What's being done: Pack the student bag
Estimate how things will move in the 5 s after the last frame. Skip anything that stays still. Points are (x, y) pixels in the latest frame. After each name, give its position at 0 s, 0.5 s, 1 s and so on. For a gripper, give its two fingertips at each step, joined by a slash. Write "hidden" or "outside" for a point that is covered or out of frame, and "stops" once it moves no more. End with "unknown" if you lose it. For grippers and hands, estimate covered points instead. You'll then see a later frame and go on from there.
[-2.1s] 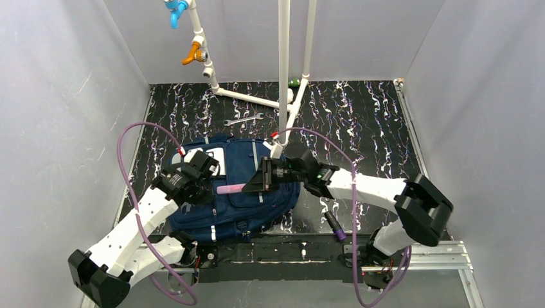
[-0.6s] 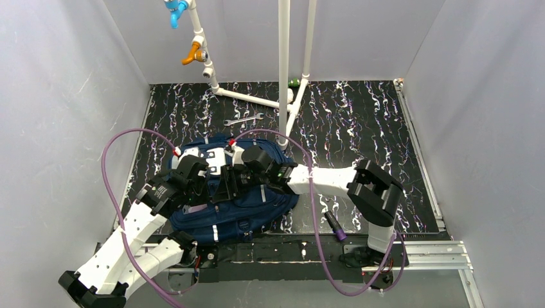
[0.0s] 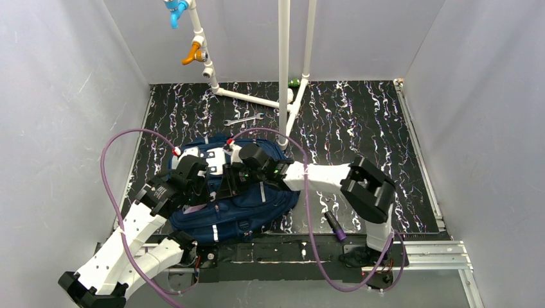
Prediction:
black marker with purple cap: (335, 225) (334, 226) (332, 228) (331, 229) (331, 229) (330, 229) (323, 212) (267, 196) (230, 187) hidden (220, 197)
right gripper: (215, 196)/(218, 199) (231, 201)/(235, 206) (290, 205)/(299, 222) (322, 205)/(336, 228) (322, 221)/(337, 228) (325, 227)/(334, 229) (321, 207)/(328, 210) (265, 192)/(271, 195) (227, 184)/(234, 187) (207, 191)/(213, 195) (233, 180)/(234, 202)

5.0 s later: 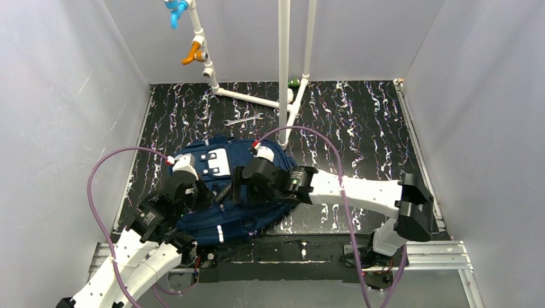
left gripper: (211, 203)/(214, 199) (211, 203)/(214, 199) (211, 203)/(214, 199) (210, 203)/(212, 199) (215, 198)/(204, 172) (216, 199)/(203, 170) (215, 200)/(203, 173) (214, 202)/(204, 176) (213, 204)/(204, 179) (212, 205)/(205, 182) (211, 207)/(205, 185)
right gripper: (233, 180)/(234, 203) (237, 181)/(245, 185) (225, 185)/(230, 188) (217, 198)/(223, 202) (222, 208)/(230, 212) (222, 208)/(230, 213) (221, 207)/(229, 211) (220, 206)/(227, 210) (219, 205)/(226, 209) stops

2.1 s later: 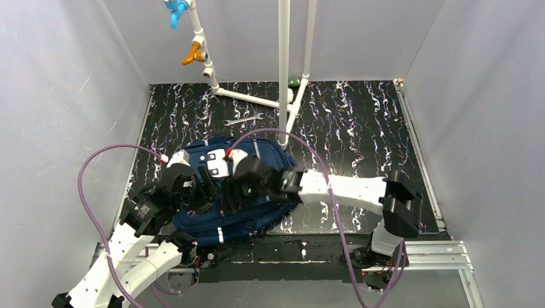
pink highlighter: (196, 210) (196, 209) (195, 207) (195, 206) (195, 205) (195, 204) (195, 202) (194, 201) stops
left gripper: (216, 197)/(203, 168) (215, 199)/(203, 171) (214, 201)/(203, 173) (214, 202)/(204, 176) (213, 204)/(204, 179) (212, 205)/(205, 182) (211, 207)/(205, 185) (210, 209)/(205, 188) (209, 210)/(206, 191) (208, 212)/(206, 194) (207, 213)/(207, 197)
right gripper: (223, 209)/(232, 214) (222, 208)/(230, 212) (221, 207)/(229, 211) (220, 206)/(227, 210) (219, 205)/(226, 209) (218, 204)/(224, 207) (217, 203)/(222, 206) (216, 201)/(221, 205) (215, 200)/(219, 203) stops

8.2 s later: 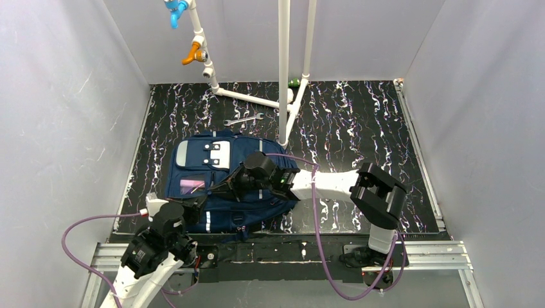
pink highlighter: (192, 184) (189, 187) (189, 187) (189, 187) (189, 187) (192, 190) (195, 193) (198, 196) stops
black marker with purple cap: hidden (191, 196) (191, 196) (191, 196) hidden hidden hidden (202, 204) (202, 204) hidden hidden
left gripper: (203, 204)/(207, 196) (199, 212)/(203, 204) (195, 216)/(200, 208) (173, 219)/(179, 199) (167, 217)/(171, 197) (171, 215)/(175, 198) (177, 214)/(181, 199) (183, 213)/(188, 200) (186, 212)/(191, 200) (181, 216)/(187, 202) (182, 219)/(188, 204)
right gripper: (209, 190)/(210, 193) (207, 181)/(215, 195) (216, 218)/(231, 227) (215, 221)/(228, 224) (201, 212)/(210, 214) (202, 200)/(212, 204) (206, 188)/(217, 194) (210, 175)/(223, 184) (212, 213)/(224, 217) (210, 218)/(219, 220) (209, 214)/(218, 217)

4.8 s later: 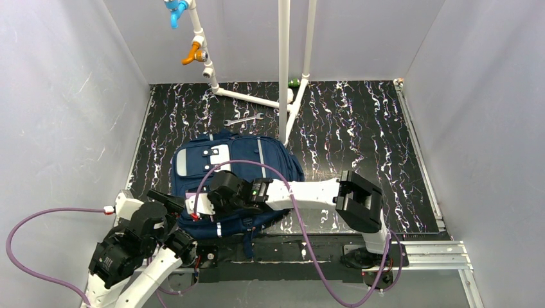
left gripper: (179, 219)/(185, 203) (190, 219)/(195, 204) (201, 219)/(206, 205) (205, 220)/(210, 202) (207, 220)/(213, 198) (208, 214)/(215, 193) (207, 209)/(217, 189) (209, 203)/(217, 186) (214, 195)/(218, 185) (212, 202)/(216, 192) (209, 203)/(213, 190)
right gripper: (207, 216)/(216, 218) (213, 209)/(223, 215) (219, 202)/(230, 212) (230, 206)/(238, 213) (241, 213)/(245, 217) (245, 219)/(249, 222) (245, 221)/(249, 225) (240, 221)/(244, 224) (229, 217)/(234, 221) (223, 210)/(227, 214) (220, 210)/(224, 213)

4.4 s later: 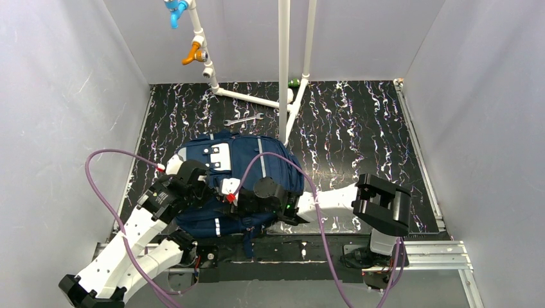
left gripper: (213, 202)/(216, 192) (210, 202)/(213, 191) (206, 203)/(211, 189) (201, 204)/(203, 186) (195, 206)/(194, 185) (189, 208)/(192, 192) (184, 208)/(190, 199) (187, 207)/(193, 196) (191, 206)/(197, 193) (184, 203)/(201, 180) (184, 203)/(203, 181)
right gripper: (224, 210)/(227, 214) (221, 210)/(224, 213) (217, 209)/(221, 213) (216, 209)/(219, 212) (214, 208)/(217, 212) (212, 210)/(215, 213) (210, 211)/(214, 214) (211, 212)/(215, 216) (212, 214)/(215, 217) (211, 207)/(215, 211) (213, 209)/(217, 213)

